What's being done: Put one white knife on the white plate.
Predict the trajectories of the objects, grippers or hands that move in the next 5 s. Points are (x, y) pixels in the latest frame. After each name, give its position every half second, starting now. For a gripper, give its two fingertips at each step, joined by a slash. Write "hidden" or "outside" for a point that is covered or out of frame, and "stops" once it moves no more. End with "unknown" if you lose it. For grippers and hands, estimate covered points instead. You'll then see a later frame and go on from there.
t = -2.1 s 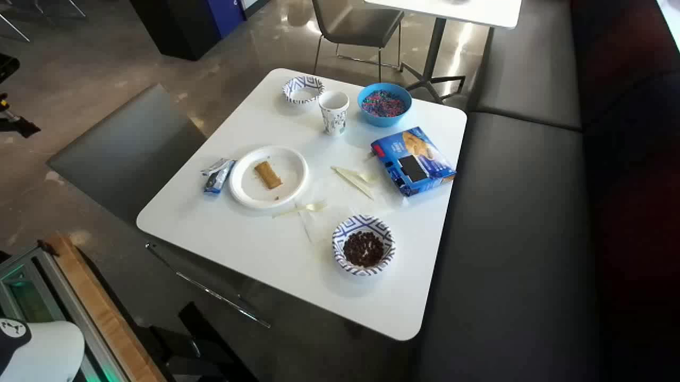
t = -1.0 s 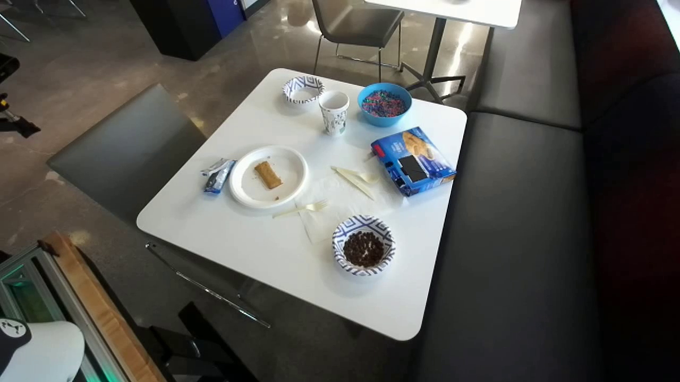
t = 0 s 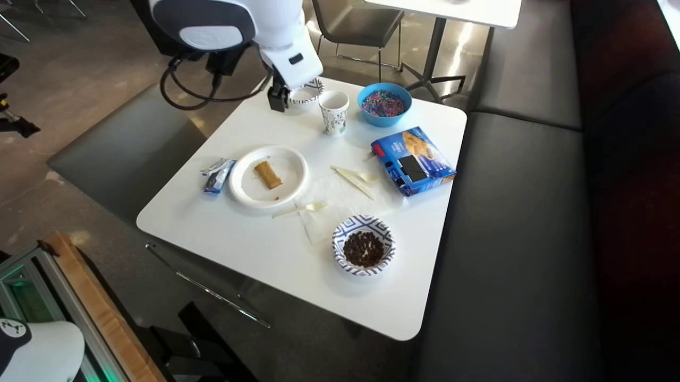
gripper: (284, 106)/(292, 71) (313, 139)/(330, 110) (314, 138)/(332, 110) (322, 157)/(341, 134) (339, 168)/(354, 154) (344, 178)/(356, 168) (344, 182)/(353, 174) (346, 183)/(353, 176) stops

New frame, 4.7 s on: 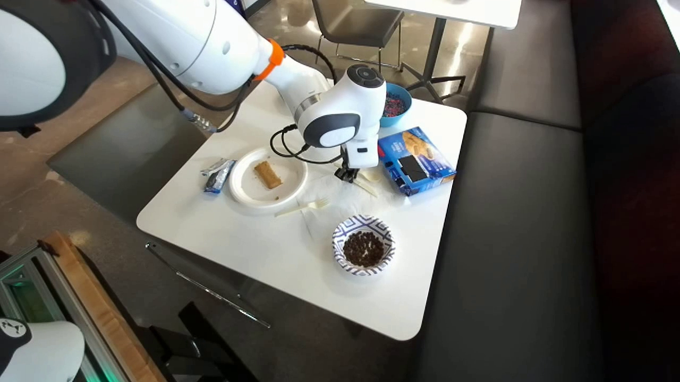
white plastic knife: (357, 183) (351, 187) (346, 191) (334, 199) (320, 206) (308, 192) (290, 176) (285, 178) (285, 181) stops
gripper: (350, 182)/(352, 179) (348, 188)/(350, 186) (340, 200)/(342, 197) (326, 202)/(327, 198) (308, 215)/(308, 212) (304, 198)/(303, 196) (284, 181)/(282, 180) (280, 185)/(277, 185) (279, 191)/(276, 191) (280, 194)/(277, 194) (272, 184)/(269, 184)

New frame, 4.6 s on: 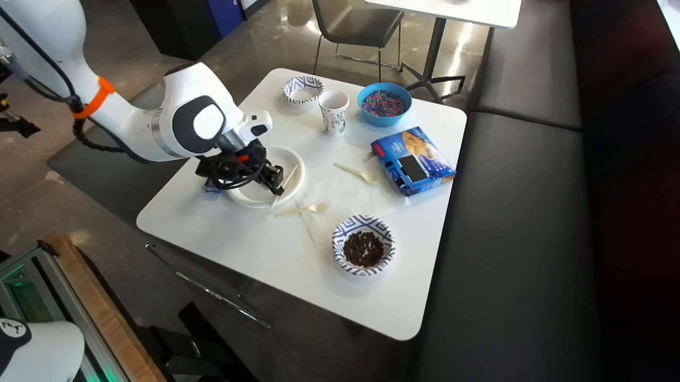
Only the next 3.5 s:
gripper: (280, 192)/(277, 192) (270, 185)/(266, 185) (271, 189)/(268, 189) (276, 190)/(273, 190) (278, 194)/(275, 194) (282, 194)/(276, 194) (286, 188)/(266, 187) (280, 177)/(250, 174)

